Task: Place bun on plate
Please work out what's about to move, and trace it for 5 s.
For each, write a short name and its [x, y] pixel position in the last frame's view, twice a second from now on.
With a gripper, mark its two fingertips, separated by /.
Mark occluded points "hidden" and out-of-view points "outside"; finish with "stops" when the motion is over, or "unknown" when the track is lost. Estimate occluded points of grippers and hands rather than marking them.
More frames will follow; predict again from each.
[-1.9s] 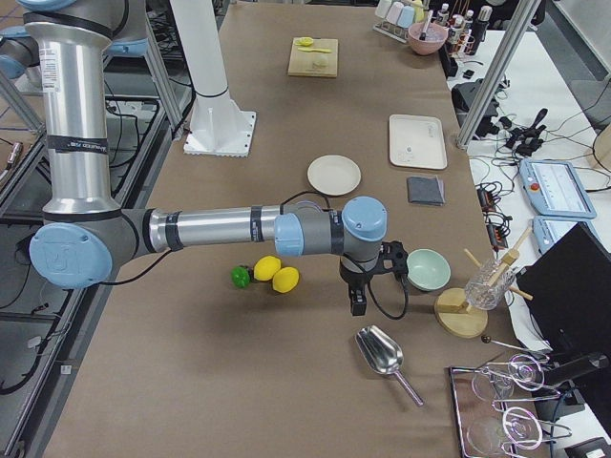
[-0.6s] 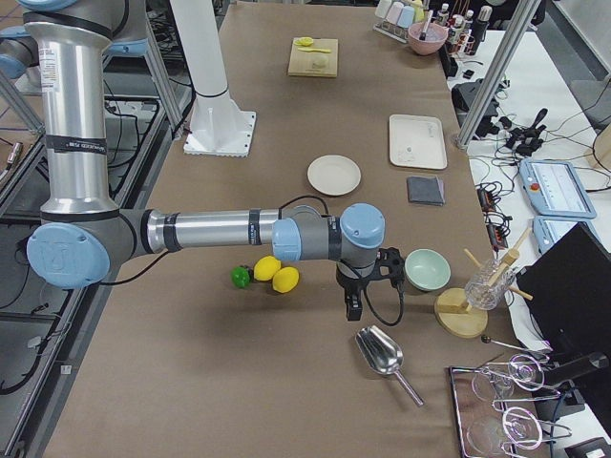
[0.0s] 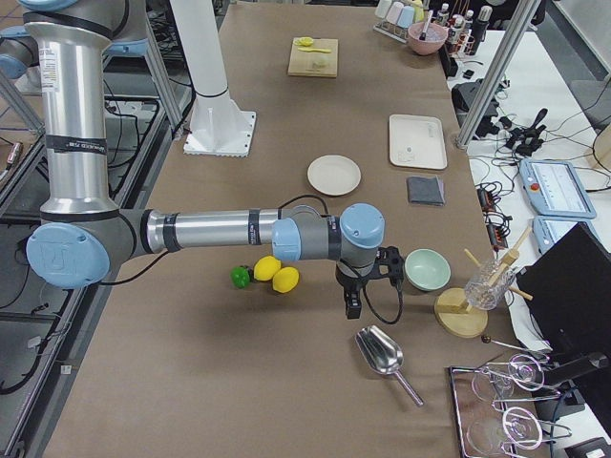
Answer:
robot's right gripper: [347, 280]/[350, 313] [347, 279]/[351, 311] [349, 278]/[353, 310] [350, 274]/[354, 307] [352, 258]/[358, 290] [356, 228]/[362, 256] [353, 203]/[355, 227] [347, 192]/[348, 210] [343, 189]/[346, 203] stops

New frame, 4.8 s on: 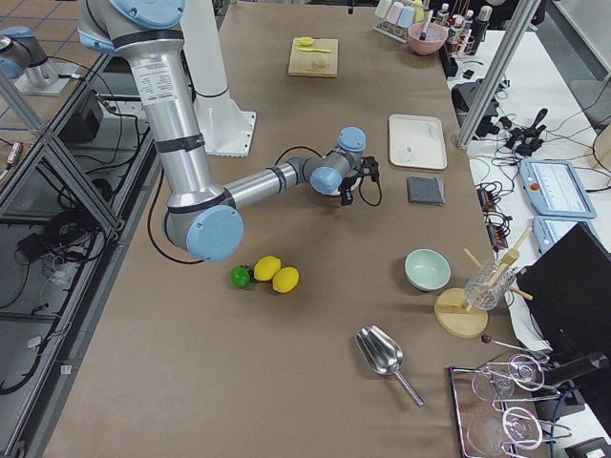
cream round plate: [334, 175] [334, 173] [334, 169] [334, 157] [334, 149] stops
pale bun: [320, 62] [320, 62] [320, 62] [320, 62] [320, 62] [320, 62] [320, 62] [324, 64] [330, 68] [340, 85] [336, 113]
robot's left gripper: [353, 7]/[349, 14] [353, 7]/[349, 15] [355, 10]/[353, 17] [339, 28]/[340, 35] [322, 47]/[323, 55] [319, 53]/[319, 60] [319, 56]/[319, 62] [320, 60]/[320, 62] [329, 65]/[329, 67] [338, 84]/[339, 86] [333, 114]/[334, 116]
robot's right gripper: [341, 191]/[344, 204] [340, 194]/[341, 196] [343, 184]/[343, 185] [344, 168]/[344, 169] [336, 158]/[336, 159] [334, 155]/[334, 156] [334, 155]/[334, 156] [340, 149]/[340, 158] [355, 154]/[353, 177] [361, 183]/[360, 208] [364, 215]/[365, 241]

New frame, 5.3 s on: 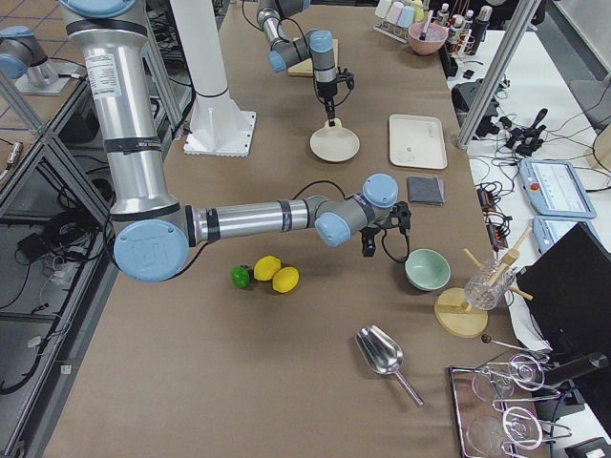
pale bun: [333, 125] [332, 133] [331, 137] stops
robot's left gripper: [331, 125]/[331, 128] [330, 134]/[331, 137] [329, 134]/[330, 138] [328, 134]/[329, 139] [328, 132]/[329, 139] [344, 97]/[344, 106] [352, 43]/[349, 50] [345, 16]/[340, 22] [344, 1]/[340, 8] outside/[344, 5] outside/[345, 5]
robot's right gripper: [363, 224]/[366, 251] [362, 228]/[364, 255] [362, 229]/[364, 255] [362, 228]/[364, 255] [362, 227]/[365, 254] [370, 231]/[373, 259] [378, 262]/[386, 291] [375, 285]/[383, 316] [373, 289]/[381, 321] [375, 282]/[383, 314] [373, 279]/[380, 312]

